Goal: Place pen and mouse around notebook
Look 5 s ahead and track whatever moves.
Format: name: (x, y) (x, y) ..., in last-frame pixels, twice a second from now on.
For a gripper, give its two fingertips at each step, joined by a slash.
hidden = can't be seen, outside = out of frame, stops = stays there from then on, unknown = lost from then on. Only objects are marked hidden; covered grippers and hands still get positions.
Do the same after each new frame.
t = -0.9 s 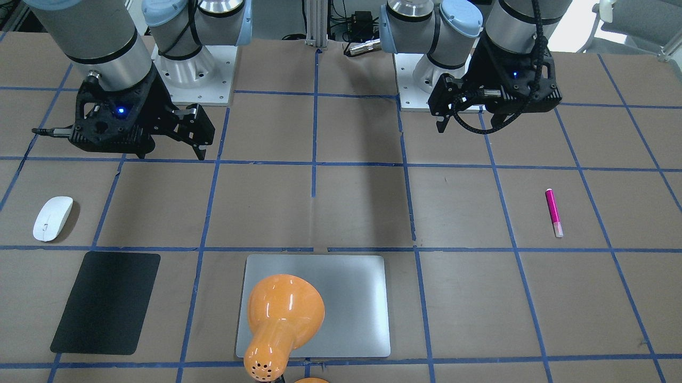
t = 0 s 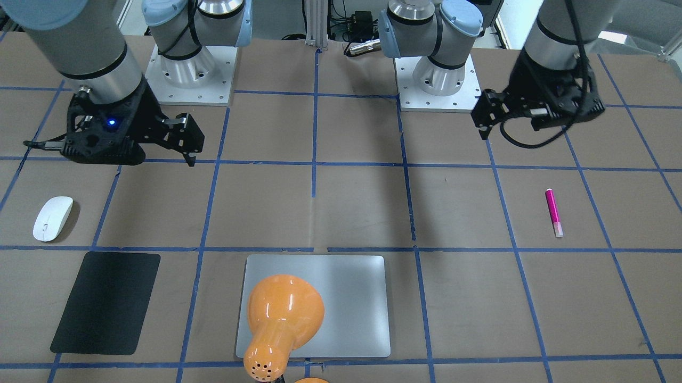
white computer mouse: (53, 218) (53, 218) (53, 218) (53, 218) (52, 218) (61, 231) (80, 260) (99, 288) (107, 298) stops
pink pen: (554, 213) (554, 213) (554, 213) (551, 213) (548, 213) (530, 214) (494, 215) (458, 217) (385, 211) (348, 210) (327, 210)
robot's left gripper: (557, 144)/(512, 151) (578, 192)/(540, 194) (576, 212)/(541, 210) (564, 215)/(532, 213) (550, 218)/(535, 217) (549, 218)/(541, 218) (536, 218)/(529, 221) (470, 221)/(466, 227) (390, 216)/(387, 224) (341, 201)/(339, 208) (321, 207)/(320, 215)
robot's right gripper: (155, 172)/(102, 170) (76, 209)/(29, 211) (62, 222)/(19, 225) (70, 214)/(31, 216) (74, 215)/(38, 216) (63, 220)/(36, 220) (90, 245)/(60, 244) (122, 285)/(93, 284) (124, 298)/(97, 297) (127, 301)/(84, 298) (128, 287)/(80, 286)

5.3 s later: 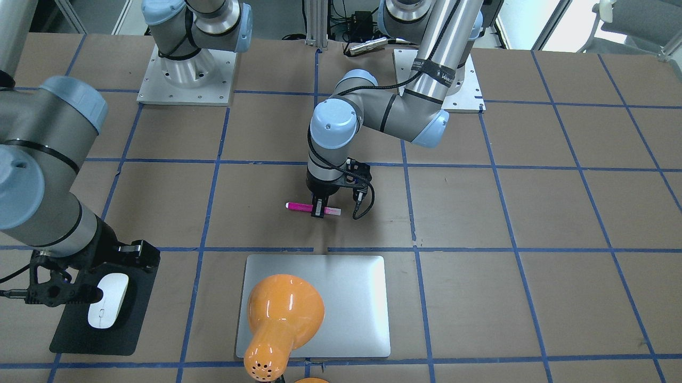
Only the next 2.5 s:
robot's left gripper: (319, 206)/(317, 215) (327, 194)/(319, 222) (381, 160)/(354, 185) (454, 134)/(413, 143) (489, 139)/(439, 137) (490, 140)/(439, 137)
robot's right gripper: (150, 268)/(100, 268) (186, 224)/(133, 225) (201, 149)/(145, 151) (194, 154)/(137, 156) (191, 160)/(134, 161) (192, 160)/(135, 161)

